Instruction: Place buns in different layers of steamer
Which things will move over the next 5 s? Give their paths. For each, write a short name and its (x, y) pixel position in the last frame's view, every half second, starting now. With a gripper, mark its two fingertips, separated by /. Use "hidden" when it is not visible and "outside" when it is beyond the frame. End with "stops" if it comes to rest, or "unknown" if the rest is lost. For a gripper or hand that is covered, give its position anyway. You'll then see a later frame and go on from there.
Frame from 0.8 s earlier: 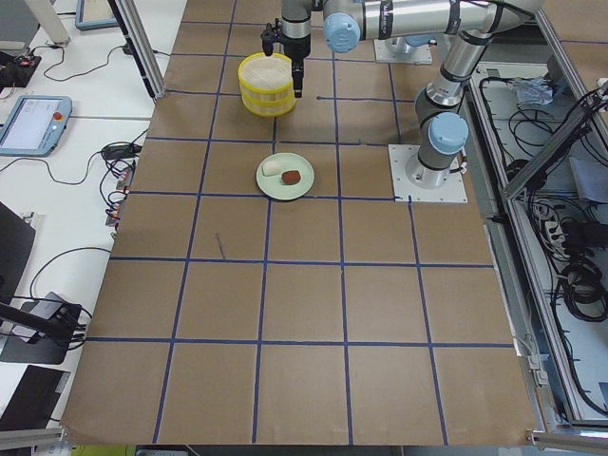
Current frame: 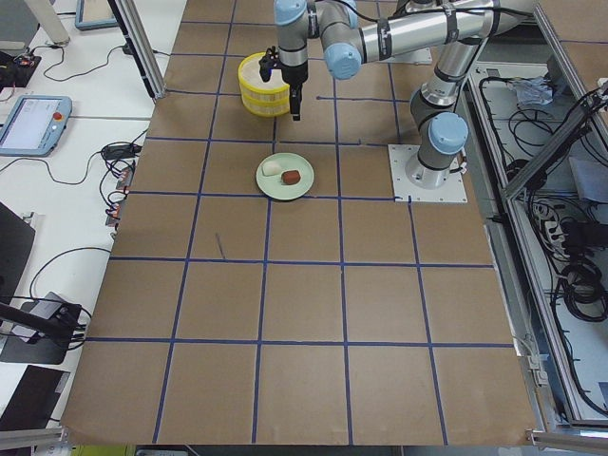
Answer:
white bun: (272, 168) (272, 168) (272, 168) (269, 165) (262, 156) (263, 132) (265, 107) (267, 88) hidden hidden hidden
yellow steamer layer: (266, 76) (267, 76) (267, 75) (271, 70) (282, 53) (281, 42) (279, 30) (277, 26) (273, 43) (268, 60) (266, 71)
right gripper: (296, 121)/(295, 113) (286, 141)/(286, 133) (276, 161)/(277, 152) (267, 171)/(269, 163) (261, 158)/(262, 152) (263, 133)/(264, 127) (265, 107)/(267, 101) (268, 96)/(270, 90) (274, 130)/(277, 124) (279, 165)/(283, 157) (284, 182)/(287, 174)
left gripper: outside outside outside (273, 56)/(272, 51) (282, 38)/(281, 34) outside outside outside outside (269, 52)/(269, 48) (269, 55)/(268, 50)

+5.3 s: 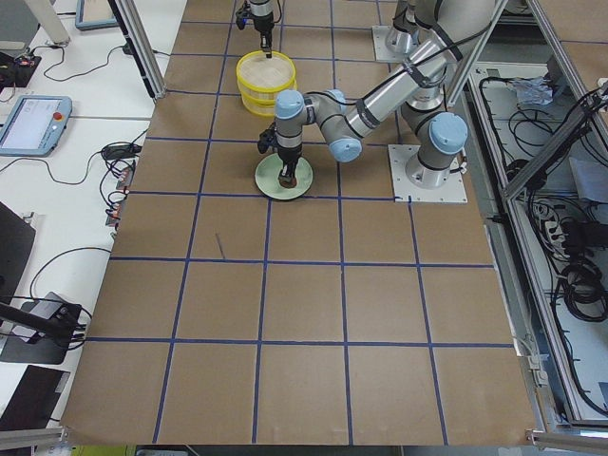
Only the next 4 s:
brown bun: (288, 180) (277, 146) (268, 112) (269, 83) (268, 79) (265, 82) (263, 79) (261, 77) (260, 75)
right gripper: (286, 183)/(289, 176) (277, 148)/(279, 141) (270, 114)/(271, 107) (272, 85)/(273, 79) (272, 77)/(274, 71) (272, 78)/(274, 70) (277, 84)/(279, 76) (281, 90)/(284, 82) (284, 94)/(287, 85)

